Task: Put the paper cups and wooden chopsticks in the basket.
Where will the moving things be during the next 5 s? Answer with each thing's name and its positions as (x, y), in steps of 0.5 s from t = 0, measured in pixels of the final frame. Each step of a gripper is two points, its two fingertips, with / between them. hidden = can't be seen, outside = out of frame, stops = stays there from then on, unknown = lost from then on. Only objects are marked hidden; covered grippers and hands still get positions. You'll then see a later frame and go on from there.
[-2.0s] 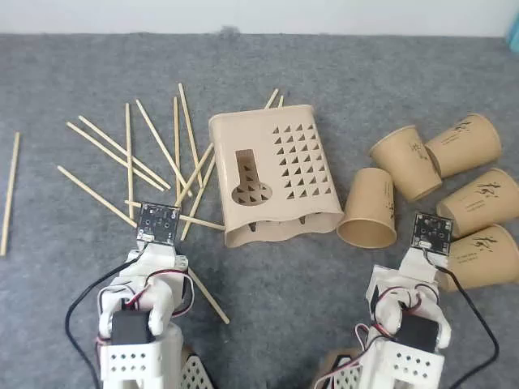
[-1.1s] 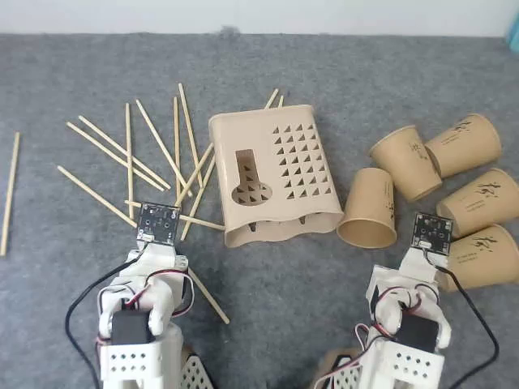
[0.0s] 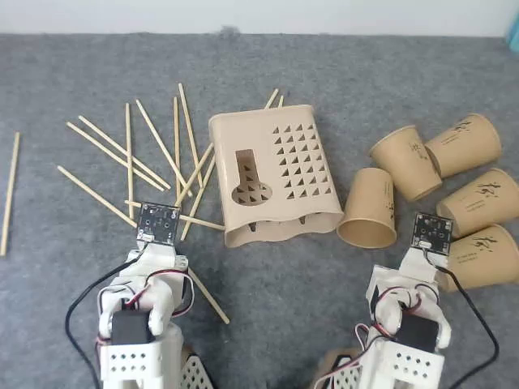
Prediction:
beige plastic basket: (273, 175) (273, 175) (273, 175) (273, 175) (273, 175) (273, 175) (276, 175) (275, 175) (274, 172) (283, 161) (299, 146)
left gripper: (165, 282)/(171, 283) (165, 282)/(171, 283) (165, 282)/(171, 283) (176, 267)/(184, 269) (188, 252)/(201, 256) (185, 227)/(217, 236) (197, 226)/(242, 244) (206, 223)/(244, 235) (212, 211)/(230, 215) (220, 180)/(229, 182) (231, 141)/(241, 143)
right gripper: (396, 296)/(403, 297) (396, 296)/(403, 297) (396, 296)/(403, 297) (391, 293)/(398, 295) (363, 284)/(371, 283) (374, 284)/(382, 284) (375, 282)/(383, 282) (377, 281)/(385, 281) (378, 281)/(386, 281) (380, 281)/(388, 282) (382, 282)/(390, 283)

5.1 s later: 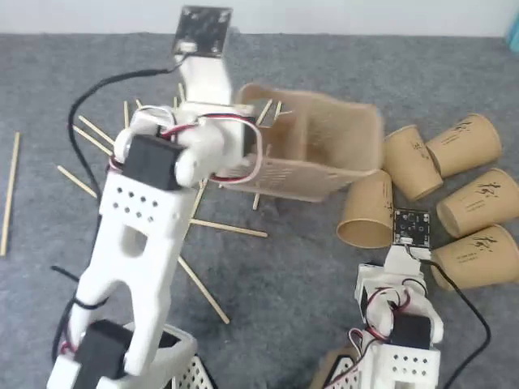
beige plastic basket: (302, 143) (319, 139) (337, 135) (323, 135) (301, 136) (282, 136) (277, 135) (275, 135) stops
brown paper cup: (367, 208) (382, 210) (398, 213) (393, 212) (383, 211) (375, 210) stops
brown paper cup: (408, 162) (414, 159) (420, 156) stops
brown paper cup: (464, 145) (469, 141) (473, 136) stops
wooden chopstick: (268, 152) (268, 152) (268, 152) (261, 150) (252, 147) (242, 144) (232, 141) (229, 140) stops
wooden chopstick: (248, 139) hidden hidden hidden hidden (240, 142) (231, 140) stops
wooden chopstick: hidden hidden (190, 177) (187, 177) (184, 178) (180, 178) stops
left gripper: (233, 134)/(243, 135) (254, 122)/(265, 123) (276, 109)/(286, 111) (264, 107)/(275, 109) (244, 108)/(255, 109) (225, 108)/(238, 110) (210, 109)/(233, 111) (172, 148)/(197, 146) (129, 196)/(153, 189) (85, 244)/(109, 233) (91, 243)/(117, 235)
right gripper: (383, 282)/(391, 283) (383, 282)/(391, 283) (383, 282)/(391, 283) (383, 282)/(391, 283) (383, 282)/(391, 283) (383, 282)/(391, 283) (383, 282)/(391, 283) (383, 282)/(392, 281) (383, 281)/(393, 280) (384, 281)/(394, 278) (376, 238)/(410, 229)

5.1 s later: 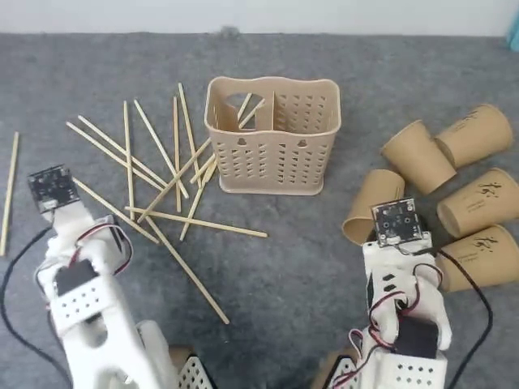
brown paper cup: (375, 210) (375, 210) (375, 210) (378, 208) (381, 207) (383, 205) (387, 208) (402, 197) (400, 167) (368, 142) (337, 117)
left gripper: (92, 243)/(118, 235) (91, 226)/(116, 217) (91, 221)/(116, 212) stops
right gripper: (375, 229)/(414, 219) (367, 224)/(412, 209) (372, 222)/(412, 204) (379, 222)/(410, 207) (386, 222)/(408, 212) (393, 222)/(407, 216) (407, 215)/(416, 212) (427, 196)/(436, 195) (426, 168)/(436, 168) (394, 144)/(403, 143) (362, 120)/(371, 118)

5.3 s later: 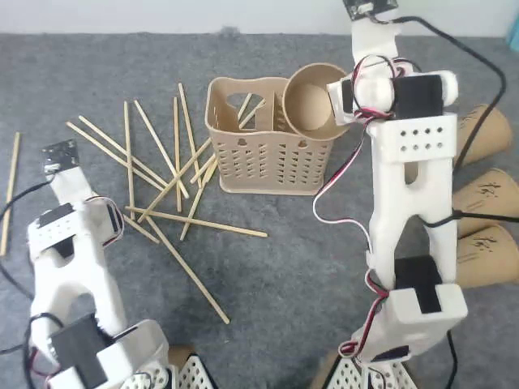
brown paper cup: (319, 102) (305, 109) stops
wooden chopstick: (10, 194) (10, 194) (10, 194) (10, 194) hidden (10, 194) (12, 194) (16, 193) (22, 192) (27, 191) (27, 191)
left gripper: (91, 221)/(116, 212) (91, 221)/(116, 212) (91, 221)/(116, 212) (91, 221)/(116, 212) (58, 214)/(84, 202) outside outside (10, 173)/(21, 168) (18, 167)/(27, 164) (28, 159)/(36, 157) (29, 158)/(37, 156)
right gripper: (342, 105)/(352, 103) (345, 107)/(379, 101) (372, 162)/(402, 159) (379, 224)/(408, 224) (378, 228)/(407, 227) stops

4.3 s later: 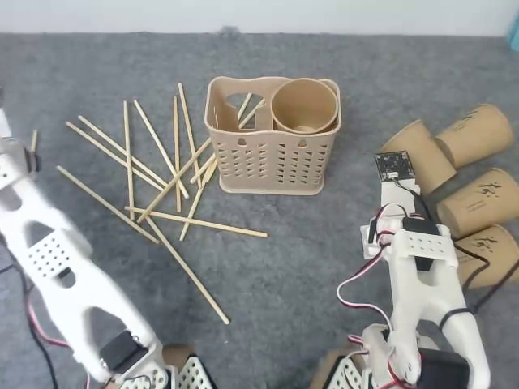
wooden chopstick: (27, 191) (27, 191) (28, 191) (16, 191) (4, 190) hidden hidden hidden (95, 139) (141, 111) (170, 92)
left gripper: (28, 160)/(36, 157) (28, 158)/(37, 156) (30, 157)/(38, 156) outside outside outside outside outside (74, 70)/(84, 69) (130, 41)/(139, 41) (175, 9)/(184, 10)

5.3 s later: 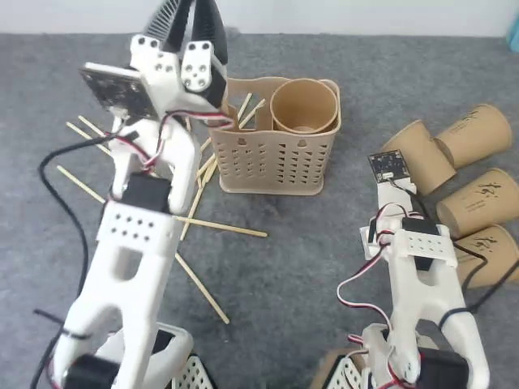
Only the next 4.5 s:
brown paper cup: (477, 258) (477, 258) (477, 258) (477, 258) (477, 258) (477, 258) (477, 258) (470, 257) (453, 257) (436, 262)
wooden chopstick: hidden (221, 83) (266, 103) stops
left gripper: (191, 0)/(201, 0) (207, 27)/(216, 27) (169, 39)/(217, 37) (115, 139)/(170, 133) (122, 167)/(162, 157) (132, 172)/(166, 165) (134, 172)/(167, 166) (133, 174)/(161, 171) (131, 176)/(155, 176) (131, 177)/(154, 177)
right gripper: (378, 230)/(406, 226) (378, 230)/(406, 226) (378, 230)/(406, 226) (378, 230)/(406, 226) (377, 236)/(405, 231) (438, 241)/(466, 241) outside (496, 243)/(513, 256) (479, 238)/(491, 246) (449, 239)/(459, 242)

